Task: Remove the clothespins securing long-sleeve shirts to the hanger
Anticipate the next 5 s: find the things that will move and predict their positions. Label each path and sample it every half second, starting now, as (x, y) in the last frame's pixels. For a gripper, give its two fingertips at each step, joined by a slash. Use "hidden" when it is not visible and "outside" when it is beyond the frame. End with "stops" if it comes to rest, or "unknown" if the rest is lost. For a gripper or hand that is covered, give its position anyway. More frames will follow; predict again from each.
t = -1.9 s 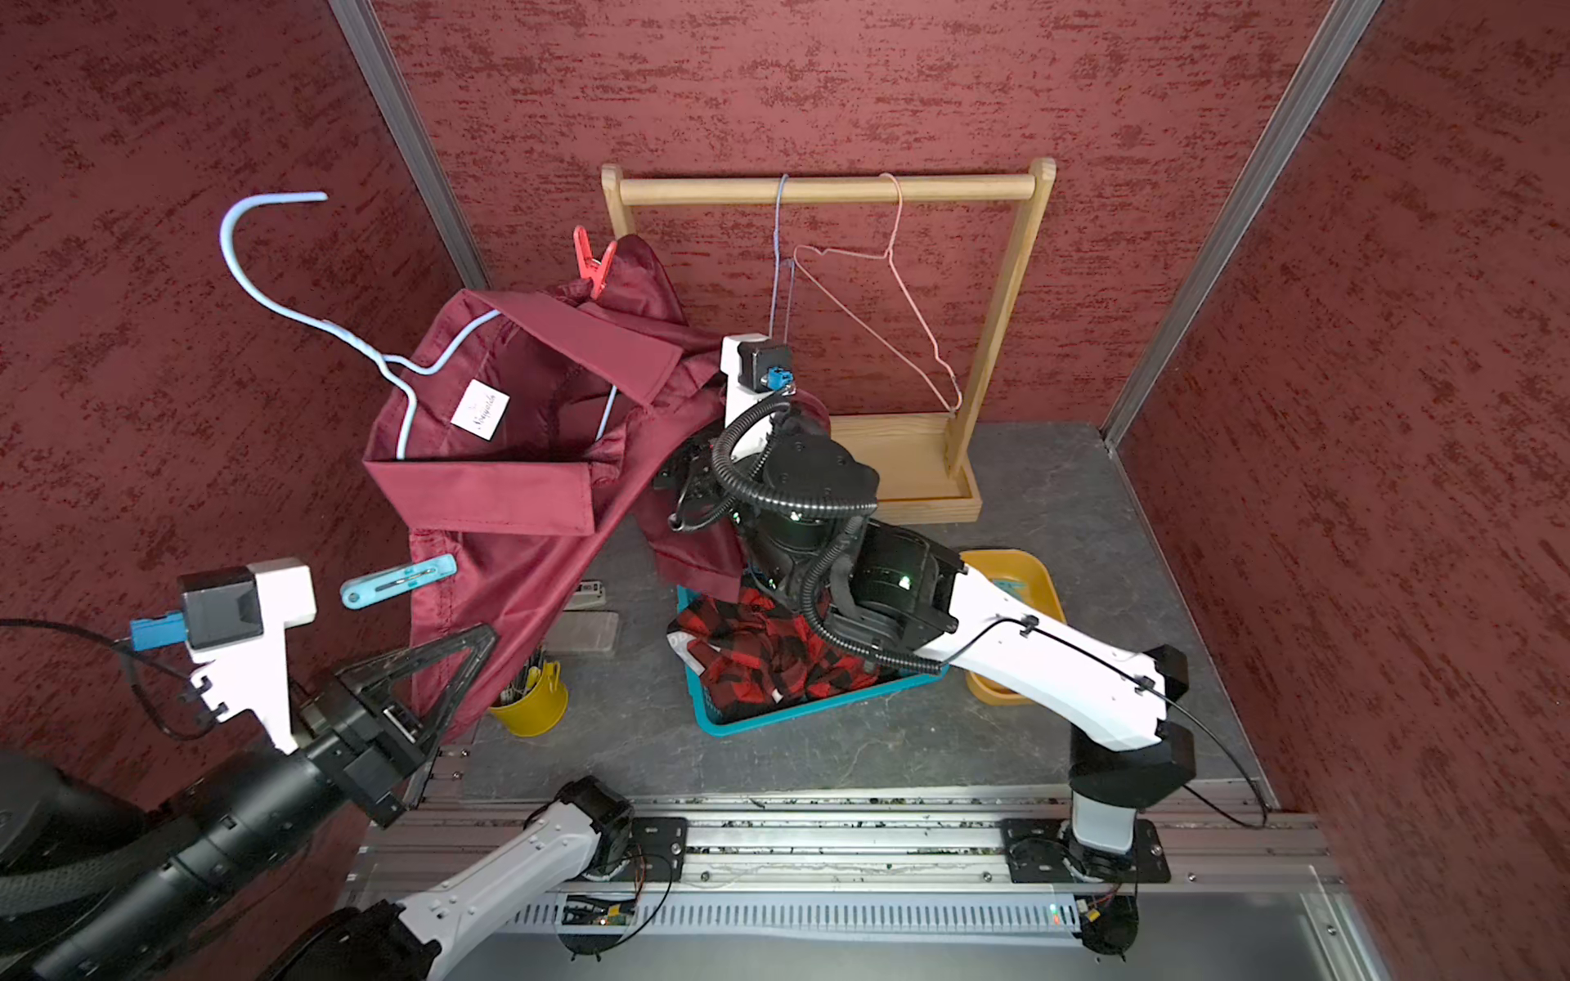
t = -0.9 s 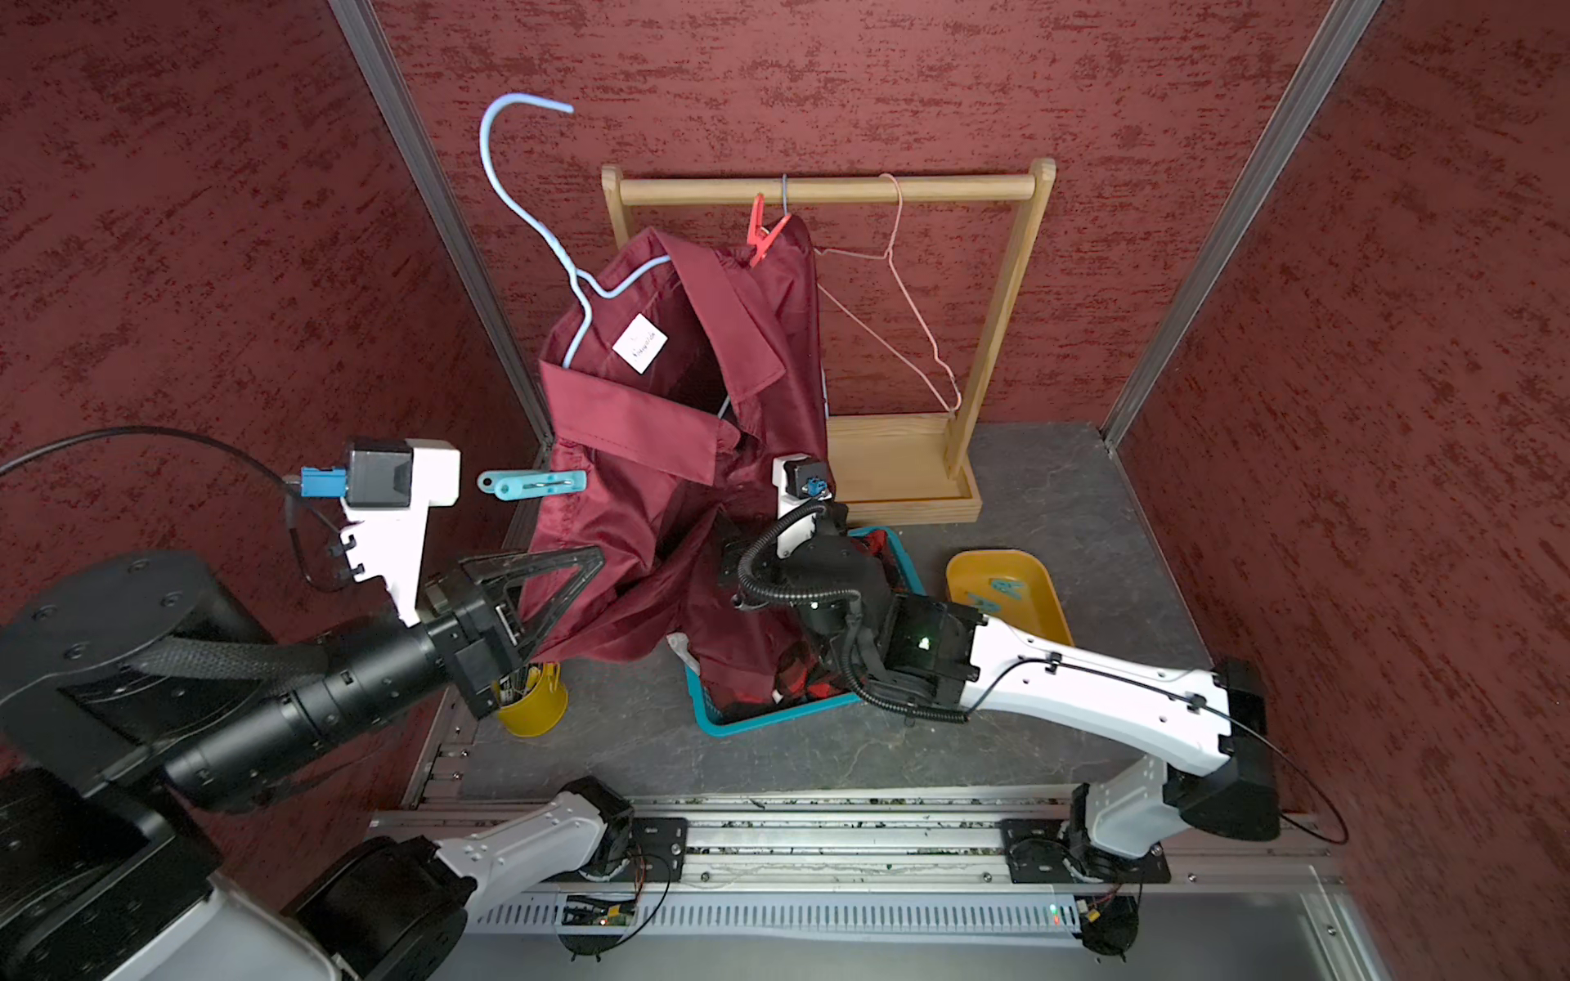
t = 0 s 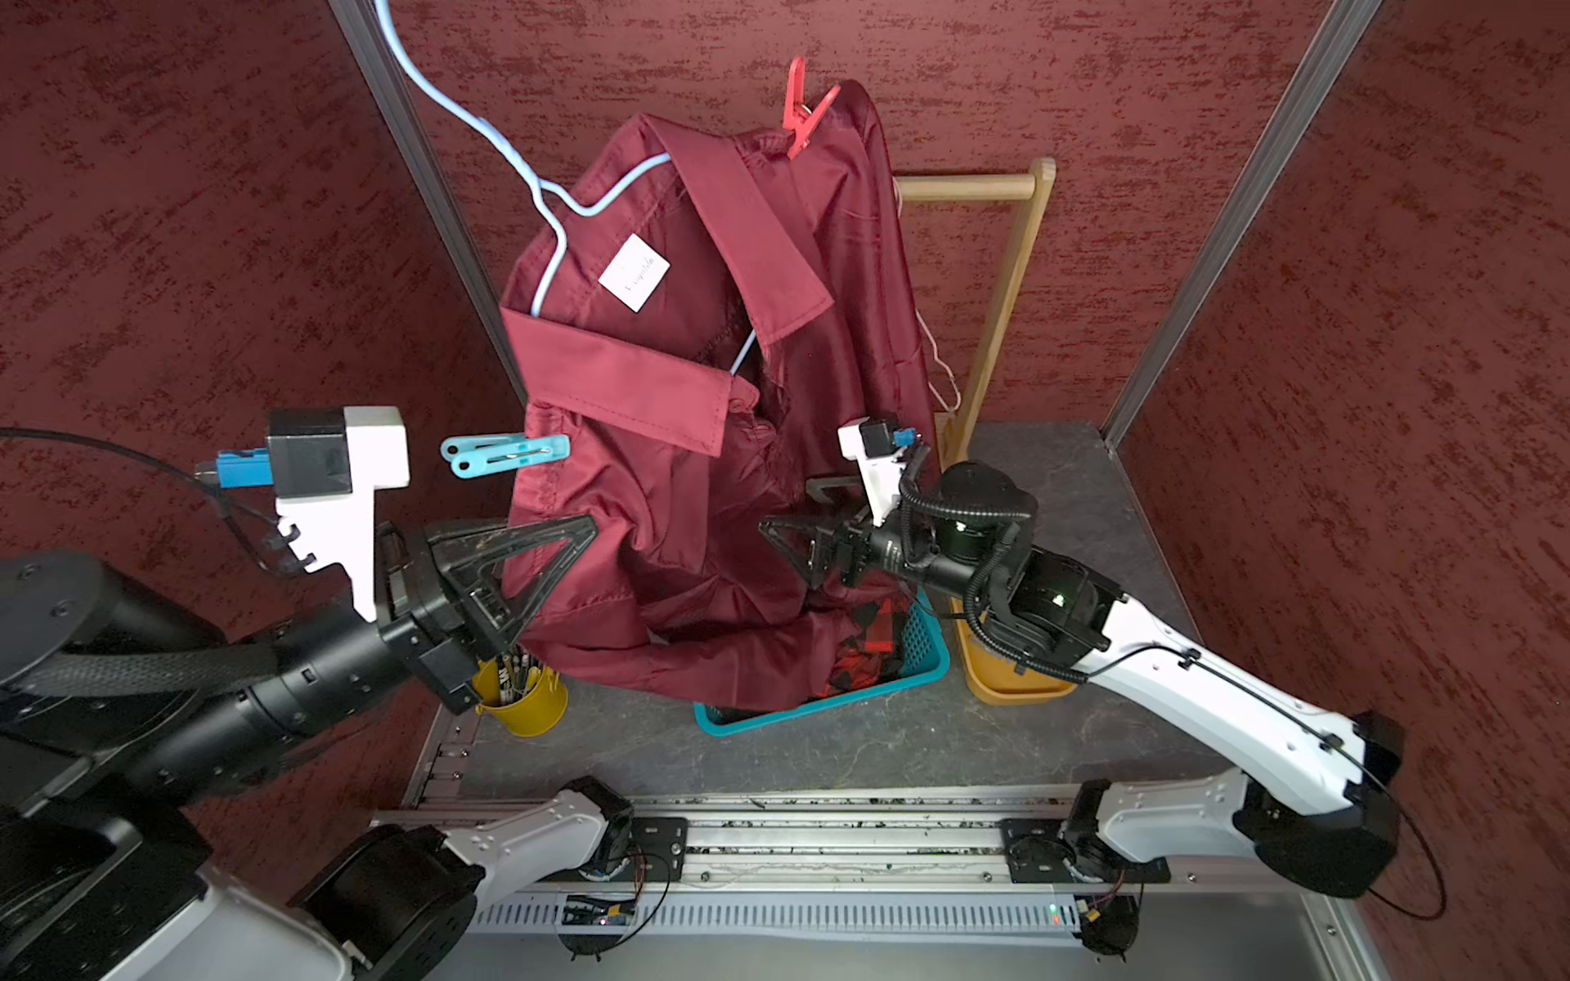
maroon long-sleeve shirt: (711, 417) (731, 466) (768, 434) (785, 426) (781, 427) (773, 440) (764, 453) (756, 478) (748, 510) (751, 540) (743, 554)
pale blue hanger: (606, 250) (672, 265) (746, 212) (780, 189) (768, 203) (749, 255) (731, 308) (718, 355) (709, 400) (726, 412) (704, 437)
red clothespin: (805, 108) (827, 172) (866, 137) (886, 121) (876, 128) (859, 178) (841, 228) (828, 277) (817, 326) (822, 346) (805, 361)
blue clothespin: (505, 454) (574, 444) (662, 359) (700, 321) (687, 337) (667, 390) (648, 442) (636, 486) (628, 522) (652, 522) (625, 559)
robot's left gripper: (599, 508)/(601, 511) (642, 501)/(645, 503) (711, 403)/(714, 405) (728, 385)/(731, 386) (712, 394)/(715, 395) (623, 452)/(626, 454) (661, 493)/(664, 495) (676, 557)/(678, 559) (669, 578)/(671, 580) (685, 578)/(687, 579) (663, 608)/(665, 609)
robot's right gripper: (760, 524)/(806, 489) (761, 574)/(798, 541) (740, 621)/(778, 582) (708, 646)/(747, 604) (716, 596)/(717, 595) (758, 493)/(760, 492) (775, 519)/(777, 519) (785, 565)/(804, 560) (800, 590)/(854, 568) (831, 599)/(882, 587) (891, 483)/(935, 502)

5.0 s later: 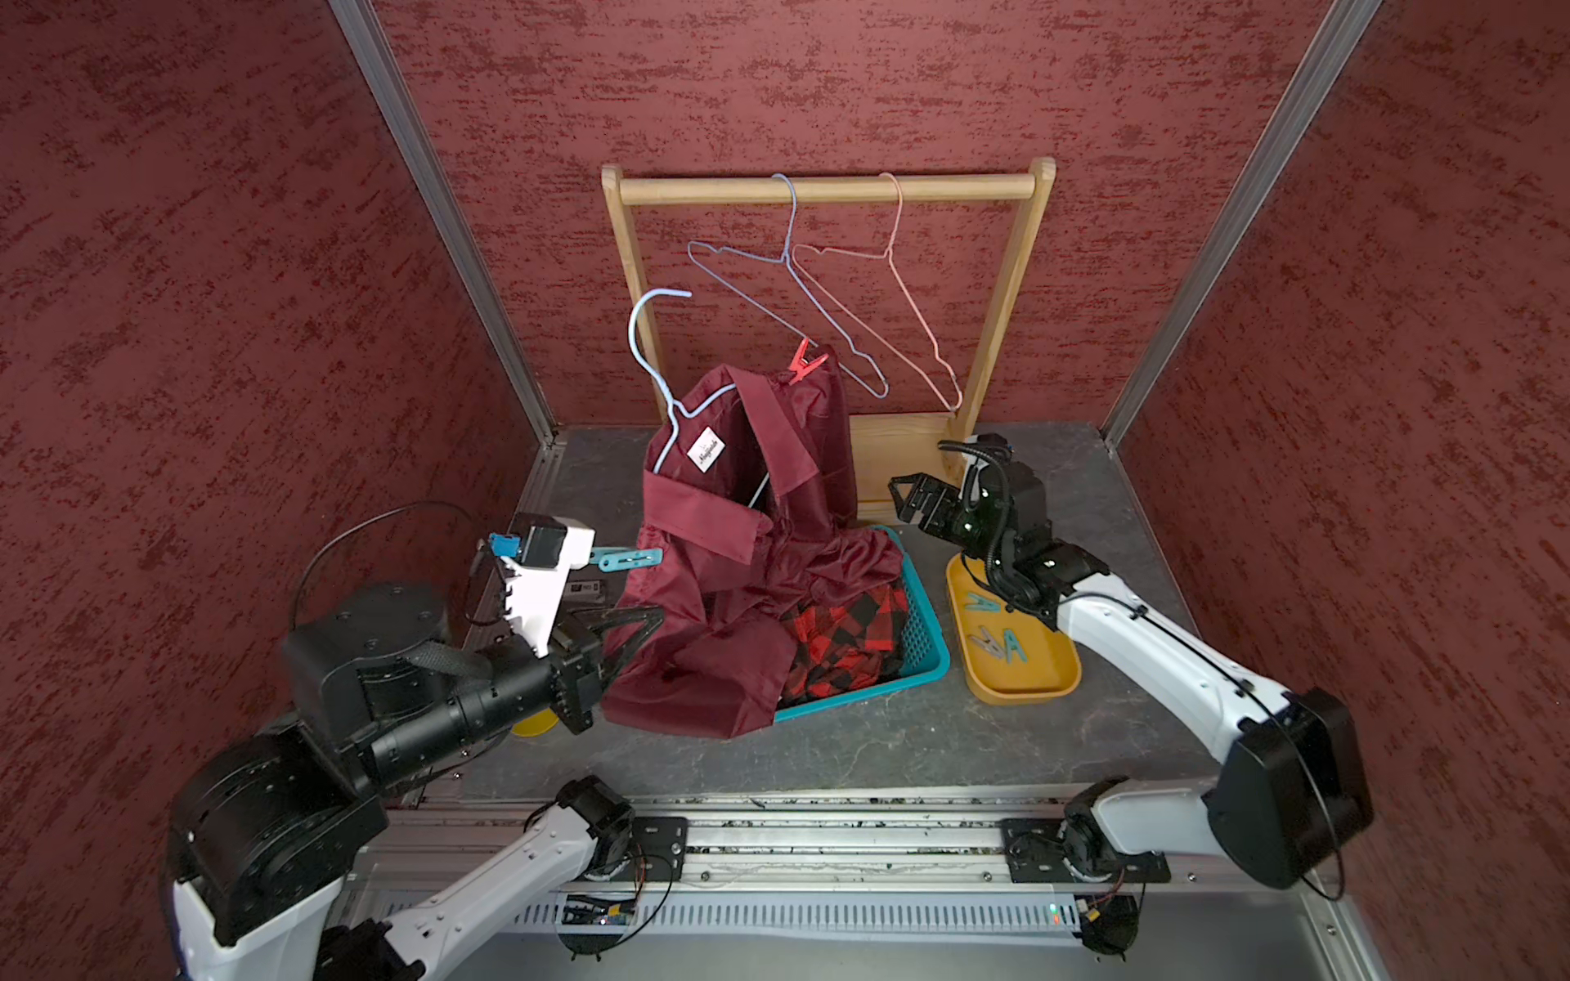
maroon long-sleeve shirt: (743, 554) (744, 554) (746, 554) (747, 541) (748, 530) (750, 540) (761, 564) (781, 589) (785, 590) (785, 585) (789, 569)
pale blue hanger: (704, 437) (708, 435) (713, 434) (703, 418) (694, 408) (710, 419) (753, 446) (800, 475) (815, 471) (817, 466) (809, 455)
red clothespin: (805, 361) (810, 362) (816, 363) (805, 340) (790, 325) (803, 342) (841, 385) (876, 434) (883, 438) (881, 439) (876, 415)
blue clothespin: (625, 559) (630, 558) (634, 557) (630, 542) (628, 532) (642, 535) (684, 544) (738, 555) (756, 541) (758, 529) (751, 526)
robot's left gripper: (663, 608)/(665, 610) (663, 607)/(665, 609) (668, 607)/(671, 609) (667, 580)/(670, 582) (662, 576)/(665, 578) (669, 579)/(672, 580) (713, 599)/(715, 601) (748, 602)/(750, 603) (762, 586)/(765, 587) (761, 575)/(763, 576) (763, 564)/(765, 566)
robot's right gripper: (891, 483)/(935, 502) (839, 488)/(878, 490) (821, 472)/(843, 468) (838, 450)/(839, 450) (809, 469)/(810, 469) (791, 507)/(792, 507) (821, 579)/(822, 579) (836, 588)/(843, 590) (834, 580)/(871, 578) (768, 668)/(810, 639) (723, 689)/(748, 664)

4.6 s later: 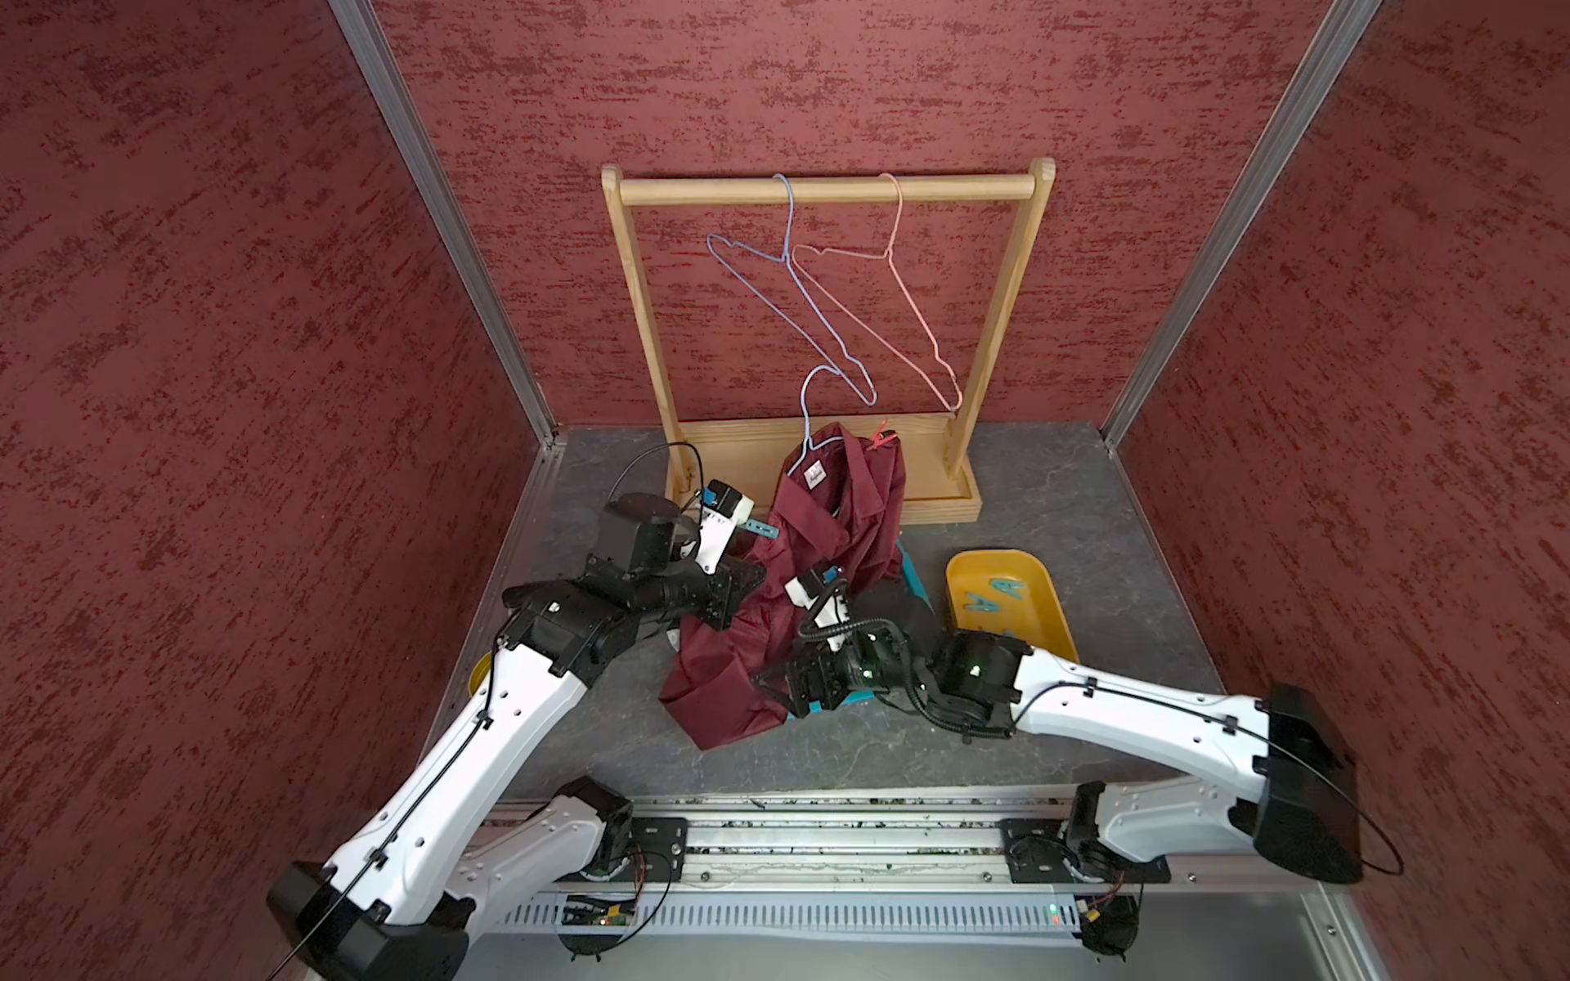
maroon long-sleeve shirt: (785, 584) (790, 565) (795, 547) (797, 534) (797, 527) (794, 523) (786, 532) (784, 549) (783, 561) stops
pale blue hanger: (817, 466) (807, 453) (796, 439) (780, 445) (762, 458) (759, 449) (752, 456) (746, 476) (743, 493) stops
red clothespin: (881, 439) (875, 409) (868, 380) (855, 366) (841, 363) (835, 359) (826, 370) (819, 396) (818, 415) (823, 416) (831, 413)
blue clothespin: (758, 527) (750, 525) (742, 523) (730, 538) (719, 558) (716, 549) (705, 558) (697, 576) (692, 590) stops
robot's left gripper: (761, 572)/(763, 573) (761, 562)/(763, 563) (748, 564)/(750, 566) (745, 578)/(747, 579) (733, 595)/(735, 597) (729, 582)/(731, 583) (712, 603)/(714, 605) (707, 619)/(709, 620) (701, 634)/(704, 636) (692, 641)/(694, 642) (698, 630)/(701, 631)
robot's right gripper: (752, 681)/(793, 648) (726, 682)/(737, 670) (754, 608)/(755, 607) (759, 588)/(760, 588) (798, 611)/(808, 610) (780, 582)/(781, 582) (776, 592)/(815, 585) (796, 607)/(837, 592) (888, 500)/(929, 515) (872, 458)/(913, 477) (841, 488)/(878, 501)

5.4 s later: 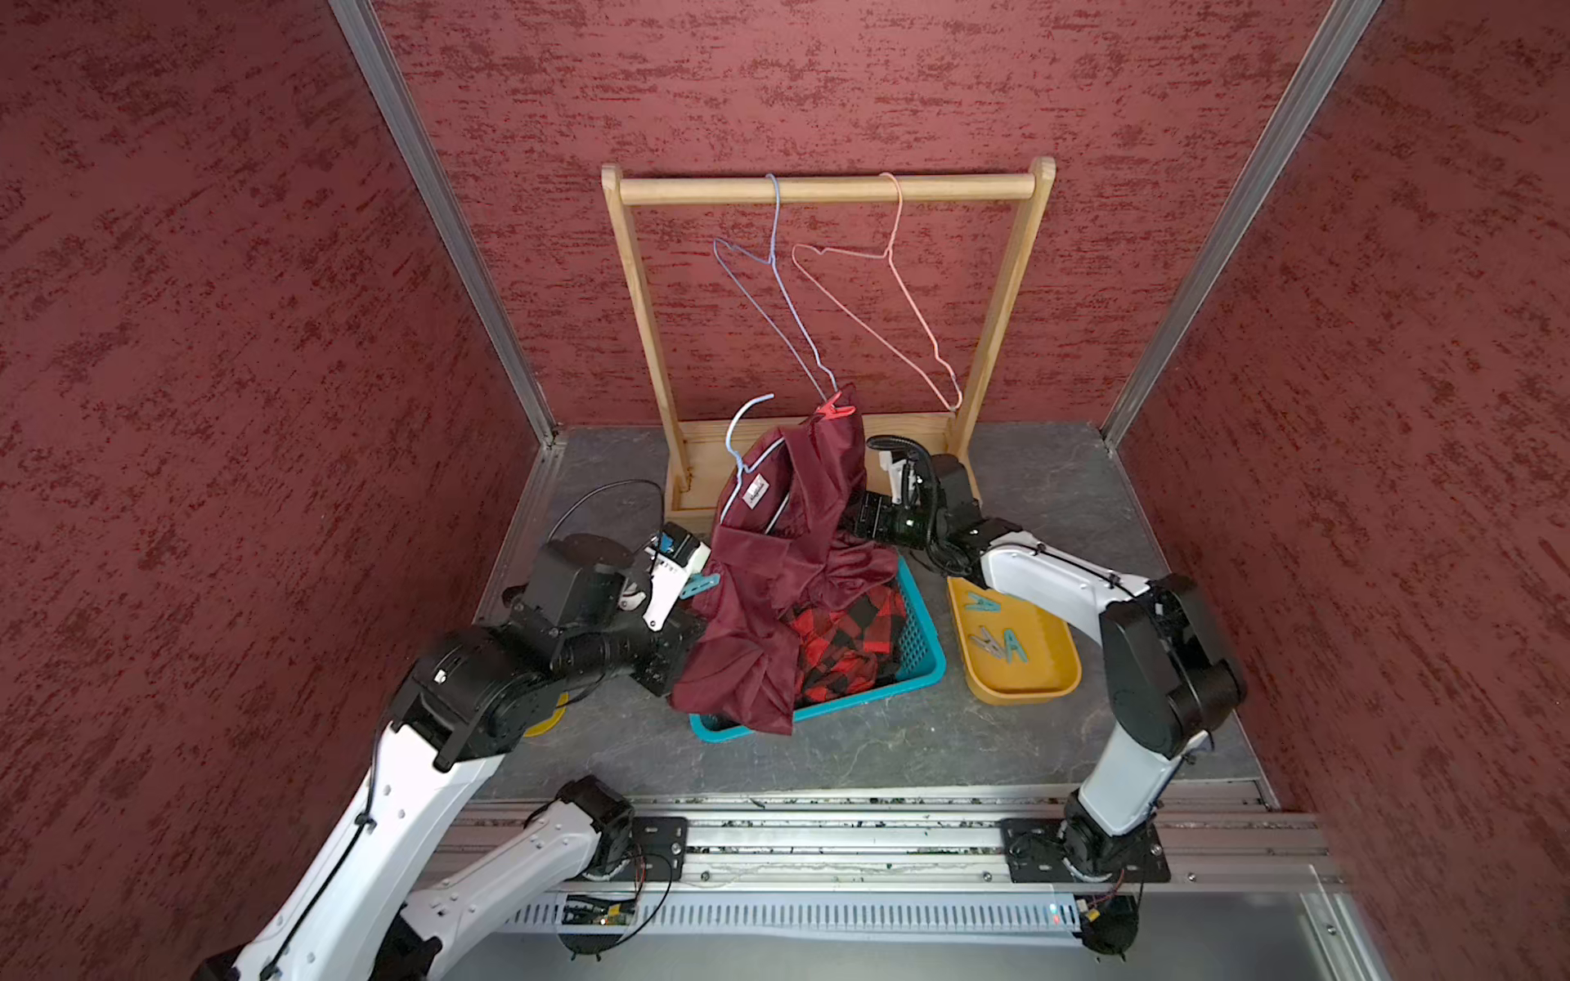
maroon long-sleeve shirt: (778, 564) (778, 562) (779, 558) (781, 553) (777, 566) (780, 587) (788, 583) (796, 559) (797, 550) (804, 547) (813, 549)
pale blue hanger: (756, 488) (751, 488) (748, 490) (749, 492) (758, 503) (782, 518) (806, 520) (820, 508) (832, 511) (865, 543) (887, 569)
red clothespin: (836, 407) (834, 405) (832, 405) (831, 410) (834, 429) (848, 461) (859, 471) (864, 459) (876, 461) (911, 493) (936, 520)
blue clothespin: (699, 584) (697, 584) (694, 586) (694, 588) (699, 594) (722, 602) (750, 596) (769, 574) (779, 575) hidden hidden
teal plastic basket: (807, 635) (807, 635) (807, 635) (807, 635) (807, 635) (808, 635) (811, 622) (816, 593) stops
red and black plaid shirt: (792, 643) (792, 643) (792, 643) (792, 643) (792, 643) (793, 643) (799, 629) (809, 600) stops
robot's left gripper: (704, 624)/(706, 626) (703, 623)/(705, 625) (699, 627)/(702, 628) (700, 628)/(703, 630) (698, 632)/(701, 634) (705, 643)/(708, 645) (733, 644)/(735, 645) (748, 617)/(750, 619) (755, 617)/(757, 618) (776, 634)/(778, 636) (798, 652)/(800, 655)
robot's right gripper: (833, 509)/(861, 516) (842, 495)/(851, 497) (856, 516)/(857, 516) (844, 535)/(845, 535) (816, 583)/(816, 583) (816, 620)/(817, 620) (836, 605)/(836, 605) (850, 553)/(852, 554) (876, 521)/(902, 534) (934, 506)/(964, 529) (926, 523)/(943, 547)

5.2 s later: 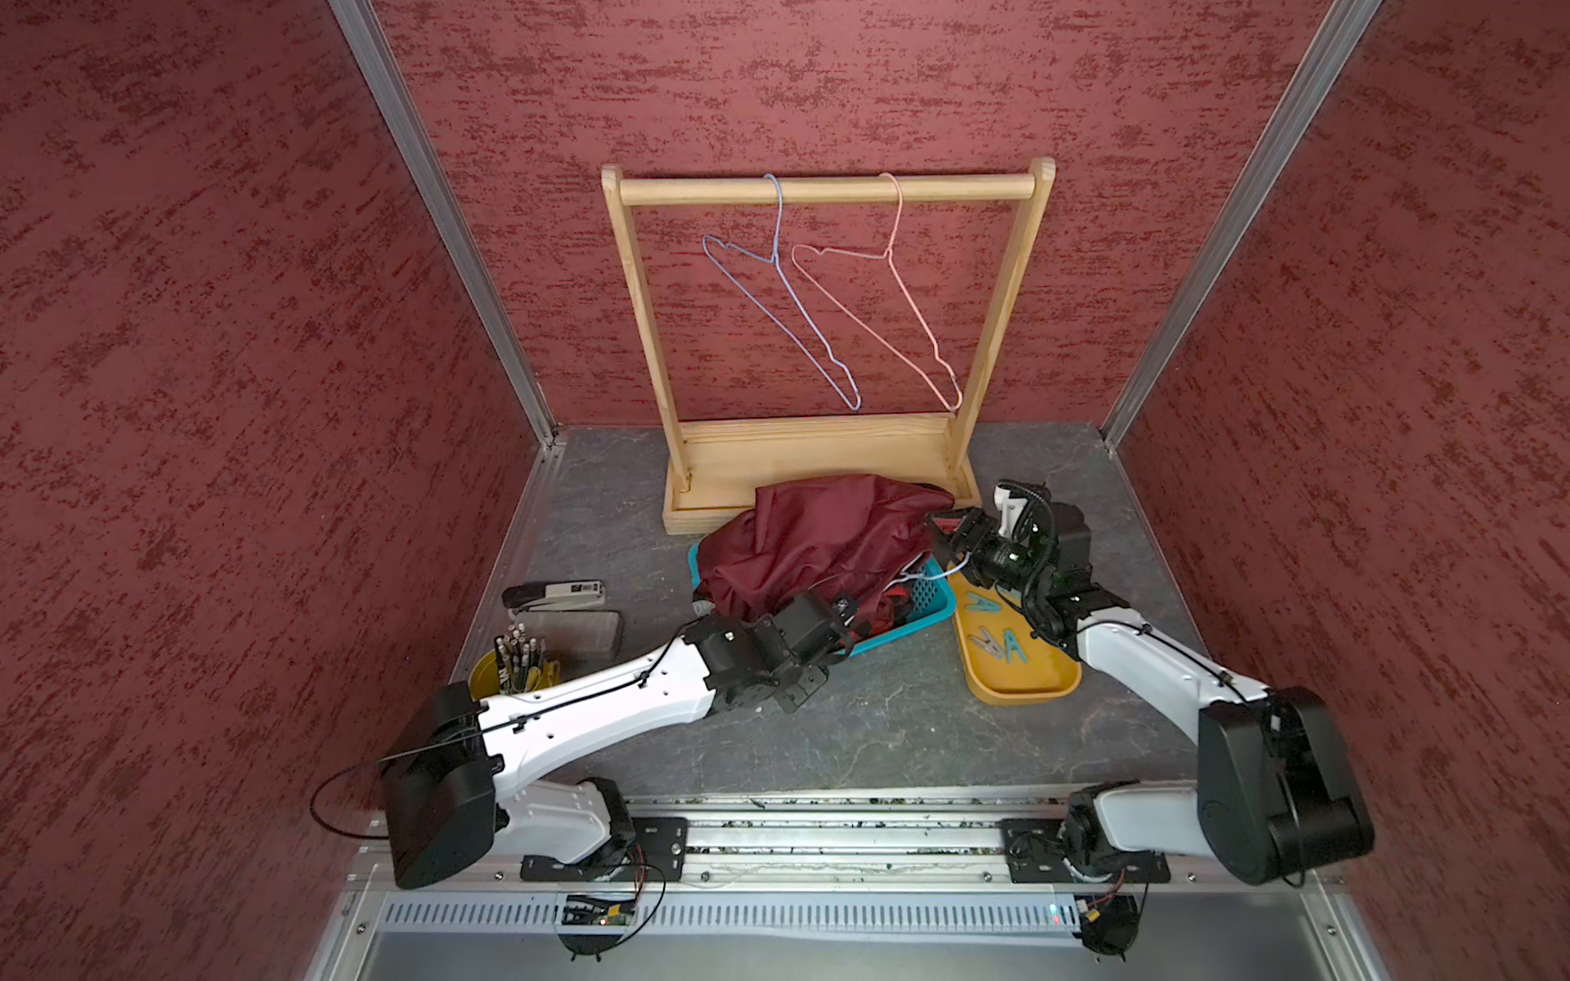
pale blue hanger: (893, 576) (895, 576) (894, 577) (893, 578) (893, 577) (895, 574) (907, 577) (925, 580) (927, 583) (910, 568) (896, 561)
red clothespin: (942, 527) (944, 525) (943, 526) (940, 527) (943, 527) (948, 528) (955, 532) (966, 530) (984, 536) (993, 535) (988, 560)
robot's left gripper: (801, 657)/(803, 659) (801, 658)/(803, 660) (801, 658)/(803, 660) (801, 658)/(803, 660) (793, 652)/(795, 654) (777, 620)/(778, 622) (786, 623)/(787, 625) (806, 634)/(807, 637) (805, 637)/(807, 640) (800, 637)/(802, 639) (783, 628)/(785, 630)
robot's right gripper: (927, 515)/(940, 539) (936, 515)/(947, 536) (942, 523)/(950, 537) (947, 520)/(953, 530) (950, 524)/(954, 530) (958, 523)/(962, 529) (962, 525)/(965, 531) (971, 524)/(976, 530) (978, 533)/(983, 540) (997, 530)/(1002, 537) (993, 536)/(998, 544)

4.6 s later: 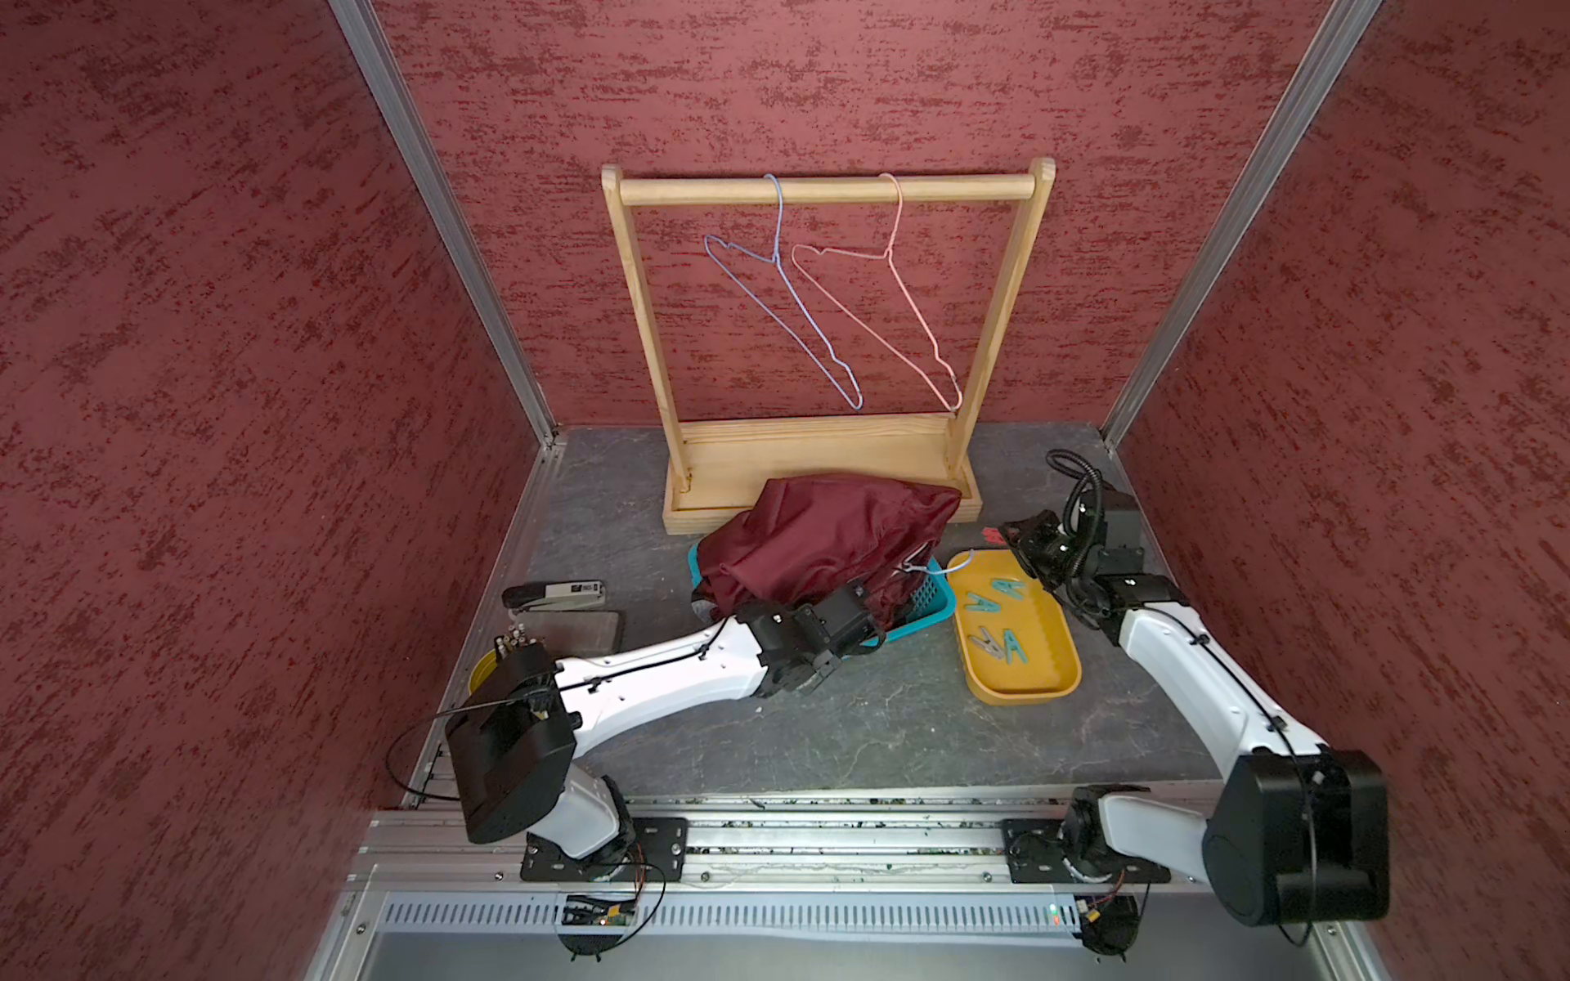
pale blue hanger: (905, 564) (894, 561) (883, 557) (899, 573) (907, 600) stops
red clothespin: (993, 535) (987, 566) (980, 597) (975, 605) stops
robot's left gripper: (798, 637)/(800, 639) (776, 621)/(778, 623) (757, 597)/(758, 599) (788, 621)/(789, 624) (788, 628)/(800, 646) (767, 633)/(796, 667) (808, 671)/(837, 713) (819, 673)/(837, 694) (809, 642)/(845, 693) (820, 629)/(838, 692) (833, 629)/(844, 677)
robot's right gripper: (1000, 527)/(1005, 534) (990, 558)/(996, 565) (985, 593)/(990, 601) (978, 590)/(991, 614) (979, 567)/(999, 601) (979, 565)/(1000, 599) (977, 563)/(1000, 598) (972, 554)/(999, 592) (969, 559)/(996, 598) stops

